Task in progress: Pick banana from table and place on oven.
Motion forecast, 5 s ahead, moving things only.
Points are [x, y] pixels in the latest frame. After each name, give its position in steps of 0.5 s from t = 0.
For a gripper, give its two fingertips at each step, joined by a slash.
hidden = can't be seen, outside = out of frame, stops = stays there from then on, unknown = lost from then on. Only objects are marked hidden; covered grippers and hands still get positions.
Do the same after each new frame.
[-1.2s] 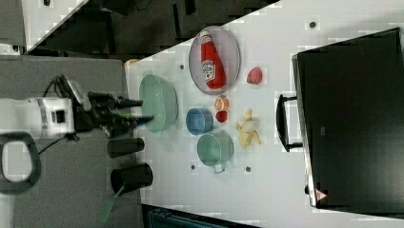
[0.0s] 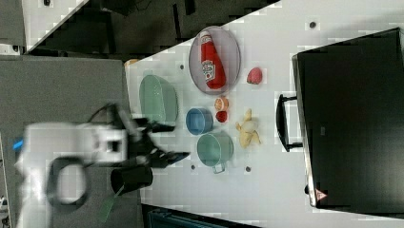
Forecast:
peeled yellow toy banana: [248, 130] [248, 130] [248, 130] [247, 130] [246, 131] [229, 130] [183, 128] [144, 126] [173, 125] [274, 141] [331, 146]
black two-finger robot gripper: [175, 128]/[190, 154] [199, 124]/[214, 147] [223, 119]/[238, 140] [232, 122]/[245, 138] [237, 127]/[246, 137] [222, 130]/[230, 137] [173, 129]/[183, 137] [132, 128]/[144, 137] [159, 126]/[172, 137] [259, 144]/[273, 155] [305, 148]/[323, 161]

